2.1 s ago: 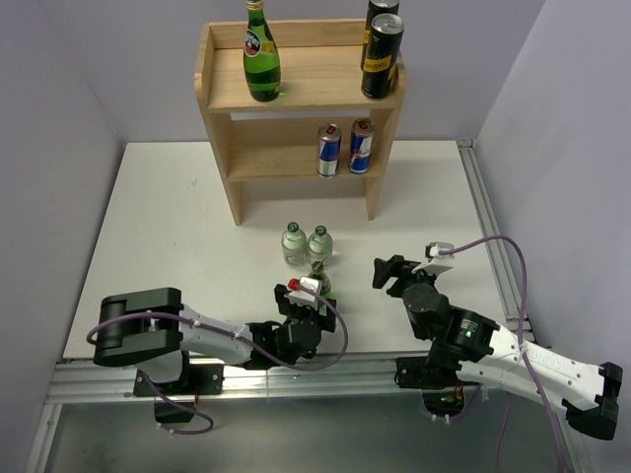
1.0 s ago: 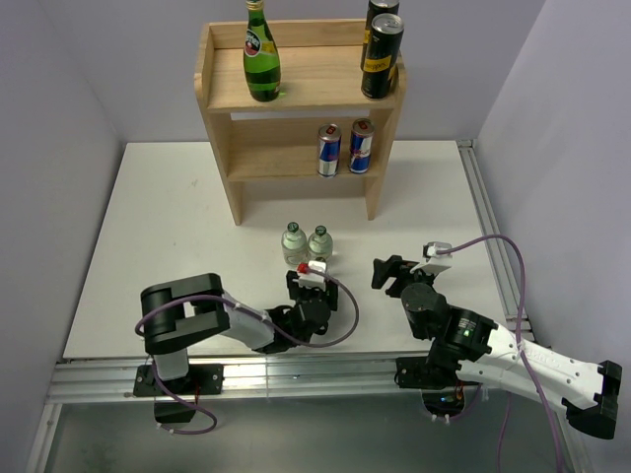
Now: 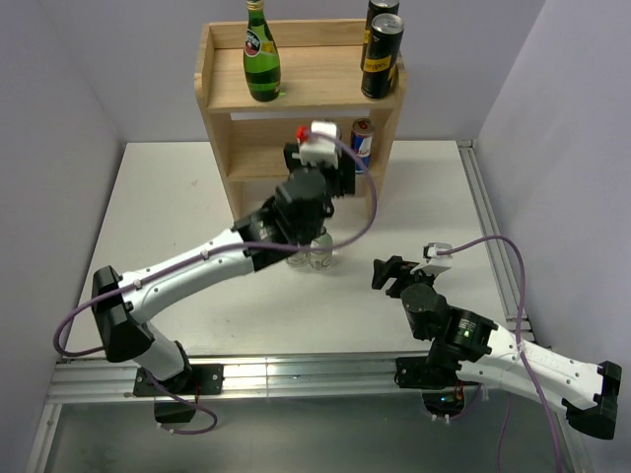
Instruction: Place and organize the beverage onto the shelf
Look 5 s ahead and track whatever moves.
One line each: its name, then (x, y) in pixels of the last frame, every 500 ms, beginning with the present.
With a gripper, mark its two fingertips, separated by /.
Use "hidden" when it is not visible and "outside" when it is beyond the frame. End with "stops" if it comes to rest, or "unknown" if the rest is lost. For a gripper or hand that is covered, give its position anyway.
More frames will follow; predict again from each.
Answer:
robot's left gripper: (316, 153)/(350, 157) (316, 89)/(352, 93) (303, 67)/(339, 69) (290, 57)/(325, 59) (289, 60)/(324, 60) (290, 59)/(325, 59) (290, 54)/(330, 53) (291, 59)/(332, 58) (290, 69)/(331, 68) (285, 89)/(327, 89) (252, 193)/(293, 193)

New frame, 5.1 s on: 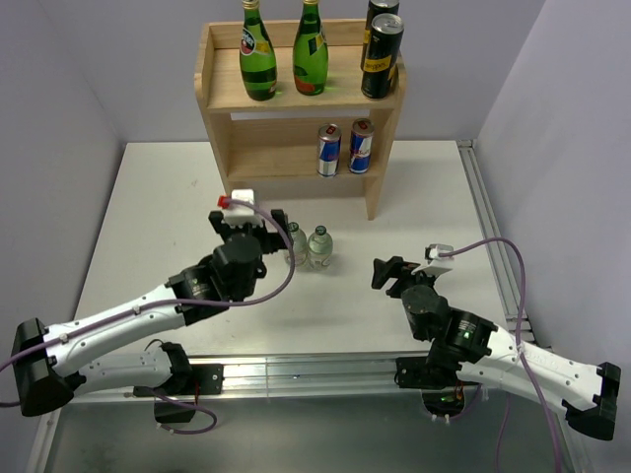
robot's left gripper: (246, 216)/(285, 215) (258, 256)/(292, 258) (273, 250)/(305, 252) (277, 239)/(307, 241) (278, 231)/(302, 231) (273, 231)/(297, 231) (264, 234)/(288, 235) (261, 219)/(287, 221) (255, 170)/(283, 171) (242, 142)/(271, 141) (234, 145)/(261, 144)

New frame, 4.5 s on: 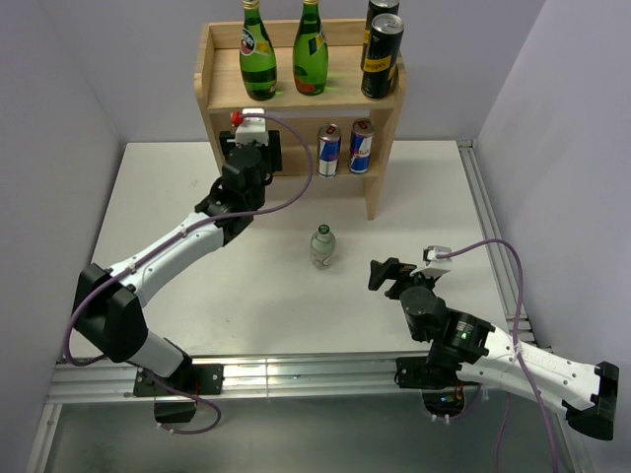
clear glass bottle: (322, 246) (322, 246) (322, 246) (322, 246) (322, 246) (322, 246) (322, 246) (323, 246) (328, 243) (333, 238) hidden
robot's left gripper: (241, 142)/(270, 141) (233, 145)/(261, 144) (233, 145)/(261, 143) (229, 137)/(265, 133) (224, 139)/(261, 134) (221, 173)/(258, 167) (269, 247)/(301, 252) (299, 255)/(329, 264) (320, 248)/(349, 258) (323, 235)/(352, 244) (329, 229)/(355, 237)

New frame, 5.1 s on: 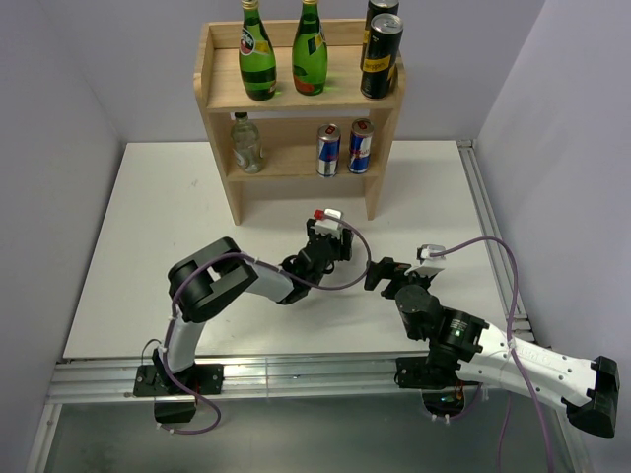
robot's left gripper: (330, 228)/(352, 235) (309, 227)/(333, 233) (276, 169)/(304, 170) (262, 144)/(290, 143) (265, 144)/(292, 144) (267, 138)/(294, 137) (264, 129)/(298, 126) (264, 128)/(298, 123) (259, 136)/(296, 131) (262, 145)/(299, 142) (268, 157)/(304, 156)

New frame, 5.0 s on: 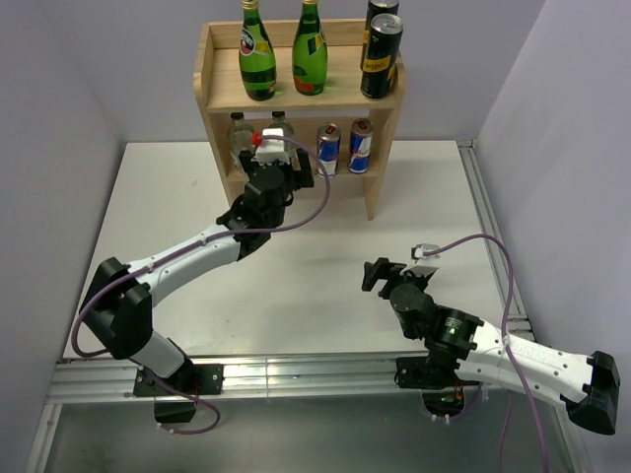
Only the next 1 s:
robot's left gripper: (268, 159)/(304, 158) (251, 209)/(288, 208) (210, 218)/(247, 213)
robot's right gripper: (367, 263)/(399, 266) (368, 256)/(401, 259) (432, 204)/(460, 209)

